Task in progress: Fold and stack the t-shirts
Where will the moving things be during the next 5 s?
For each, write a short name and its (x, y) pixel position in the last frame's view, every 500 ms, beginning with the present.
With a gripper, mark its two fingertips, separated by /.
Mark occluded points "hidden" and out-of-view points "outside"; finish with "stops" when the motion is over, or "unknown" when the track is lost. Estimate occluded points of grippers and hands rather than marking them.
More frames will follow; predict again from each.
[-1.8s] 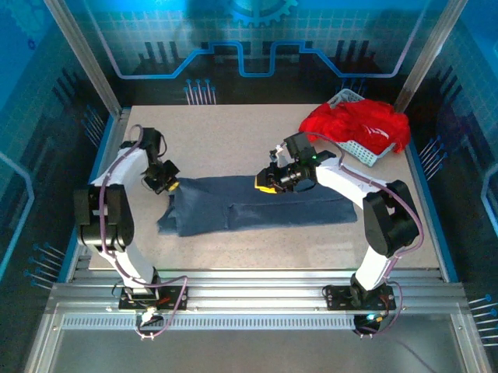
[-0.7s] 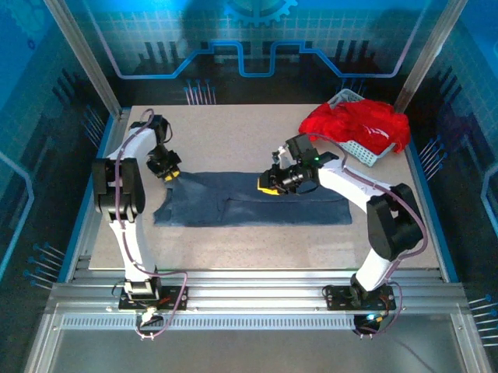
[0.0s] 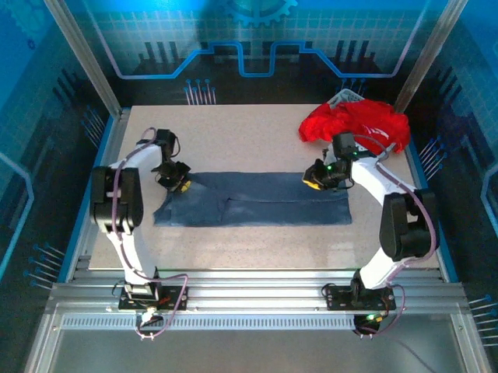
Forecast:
dark blue t-shirt: (253, 200) (256, 187) (251, 190) (254, 190) (258, 189) (263, 187) stops
robot's left gripper: (186, 188)/(187, 186) (199, 157)/(200, 155) (223, 124)/(226, 116) (208, 150)/(208, 149) (220, 146)/(220, 145) (244, 133)/(245, 126) (230, 150)/(235, 140) (227, 263)/(240, 253) (230, 269)/(240, 259) (240, 256)/(250, 246) (238, 255)/(247, 247)
robot's right gripper: (304, 180)/(308, 183) (314, 203)/(318, 206) (275, 213)/(281, 215) (250, 164)/(255, 166) (261, 178)/(266, 180) (272, 175)/(277, 179) (284, 169)/(292, 175) (303, 241)/(314, 247) (301, 248)/(311, 254) (300, 250)/(307, 255) (298, 251)/(305, 255)

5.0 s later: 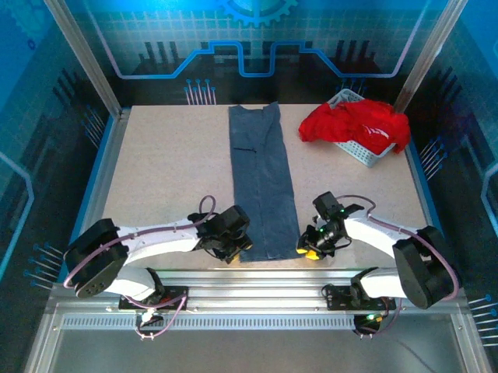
dark blue t-shirt: (264, 186) (263, 186) (261, 187) (261, 188) (260, 176) (260, 170) (259, 164) (259, 161) (258, 161) (257, 161) (256, 169)
robot's left gripper: (237, 255)/(247, 247) (236, 259)/(246, 251) (241, 256)/(241, 255) (238, 258)/(238, 258) (234, 213)/(234, 213) (237, 162)/(237, 162) (228, 169)/(236, 158) (226, 215)/(232, 203) (229, 211)/(234, 198) (230, 208)/(234, 201) (229, 207)/(229, 206)
robot's right gripper: (298, 251)/(305, 255) (299, 252)/(303, 254) (293, 251)/(293, 251) (294, 261)/(294, 261) (289, 219)/(289, 219) (279, 161)/(280, 161) (277, 157)/(291, 165) (284, 194)/(296, 203) (286, 201)/(288, 203) (283, 202)/(284, 202) (283, 207)/(283, 207)

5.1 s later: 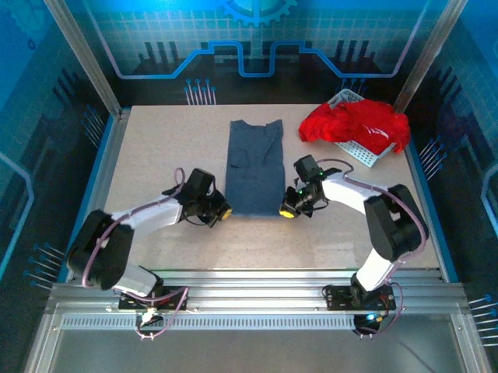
dark blue t-shirt: (255, 171) (257, 210) (258, 206) (256, 203) (255, 201) (251, 201) (242, 200) (214, 179) (190, 156) (178, 140) (168, 127)
robot's left gripper: (229, 212)/(229, 212) (230, 241)/(231, 240) (227, 205)/(227, 204) (222, 174)/(227, 164) (235, 227)/(242, 216) (249, 240)/(253, 224) (246, 230)/(248, 221) (217, 204)/(217, 204) (180, 161)/(180, 161) (174, 145)/(172, 135) (183, 127)/(182, 120)
robot's right gripper: (283, 213)/(283, 213) (290, 244)/(290, 244) (292, 202)/(293, 203) (276, 163)/(289, 172) (289, 195)/(300, 201) (275, 198)/(284, 202) (259, 199)/(269, 204) (273, 179)/(286, 185) (293, 200)/(307, 208) (295, 200)/(309, 209) (292, 197)/(305, 205)

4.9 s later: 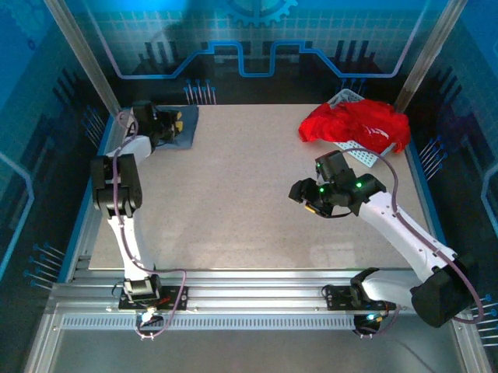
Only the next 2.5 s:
robot's left gripper: (181, 123)/(180, 116) (183, 139)/(184, 119) (151, 154)/(167, 130) (145, 203)/(172, 195) (148, 181)/(173, 175) (156, 172)/(182, 169)
robot's right gripper: (292, 197)/(305, 205) (291, 187)/(308, 197) (319, 155)/(345, 168) (337, 196)/(366, 200) (329, 181)/(356, 181) (326, 172)/(352, 171)

